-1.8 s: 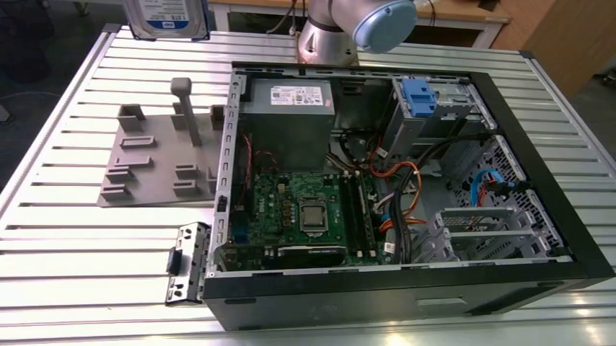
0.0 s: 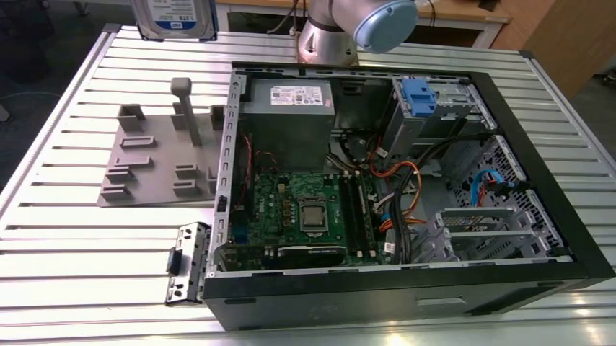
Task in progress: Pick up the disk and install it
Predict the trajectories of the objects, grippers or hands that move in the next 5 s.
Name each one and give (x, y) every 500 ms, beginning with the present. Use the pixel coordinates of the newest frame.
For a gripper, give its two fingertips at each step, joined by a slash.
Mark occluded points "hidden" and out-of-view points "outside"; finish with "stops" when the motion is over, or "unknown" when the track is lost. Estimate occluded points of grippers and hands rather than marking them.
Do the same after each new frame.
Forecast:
hard disk in blue caddy: (171, 2) (177, 2) (182, 2) (190, 2) (198, 2) (206, 2) (213, 2) (216, 2) (219, 2) (223, 3) (226, 3)

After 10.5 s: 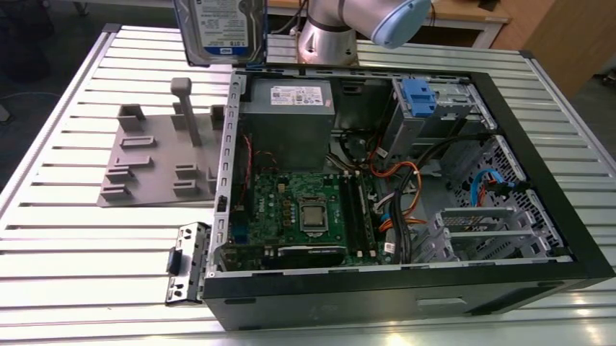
hard disk in blue caddy: (220, 11) (219, 12) (219, 13) (218, 14) (218, 15) (218, 16) (218, 18) (217, 19) stops
gripper: outside outside outside outside outside outside/(203, 2) outside/(203, 4) outside/(203, 5) outside/(202, 7) stops

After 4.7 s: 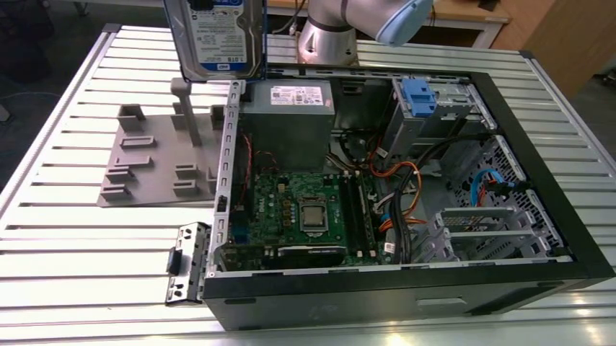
hard disk in blue caddy: (216, 22) (216, 23) (215, 25) (215, 26) (214, 27) (214, 29) (214, 30) (213, 31) stops
gripper: outside/(202, 10) outside/(201, 12) (202, 2)/(201, 14) (202, 3)/(200, 16) (201, 5)/(200, 18) (201, 6)/(199, 20) (201, 8)/(199, 21) (200, 9)/(198, 23) (200, 11)/(198, 25) stops

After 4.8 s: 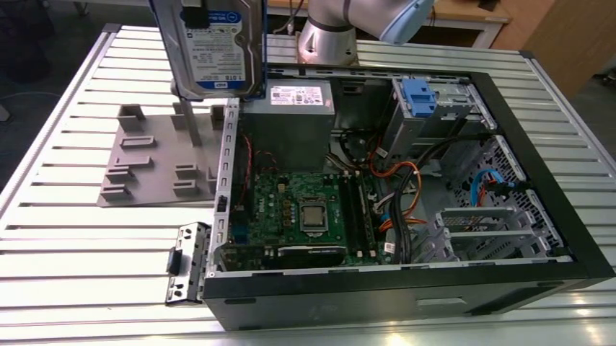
hard disk in blue caddy: (212, 35) (212, 36) (212, 38) (212, 40) (228, 43) (245, 46) (261, 49) (279, 52) (291, 54) (302, 55) (312, 56)
gripper: (199, 14)/(197, 28) (199, 15)/(197, 29) (198, 17)/(197, 31) (198, 19)/(196, 34) (205, 24)/(204, 39) (224, 28)/(223, 42) (244, 30)/(244, 45) (265, 33)/(266, 48) (278, 35)/(280, 50) (288, 36)/(290, 51) (296, 38)/(299, 53)

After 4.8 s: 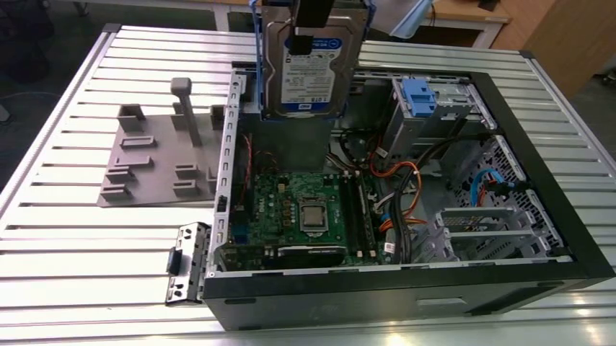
hard disk in blue caddy: (309, 56) (316, 57) (323, 59) (330, 63) (337, 66) (339, 72) (341, 78) (342, 83) (344, 88) (346, 93) (347, 98)
gripper: (293, 37)/(296, 52) (301, 39)/(304, 54) (309, 41)/(313, 56) (318, 42)/(321, 57) (322, 46)/(326, 61) (324, 53)/(328, 69) (326, 59)/(330, 76) (326, 64)/(331, 81) (327, 68)/(332, 85) (328, 72)/(333, 90) (329, 76)/(334, 94)

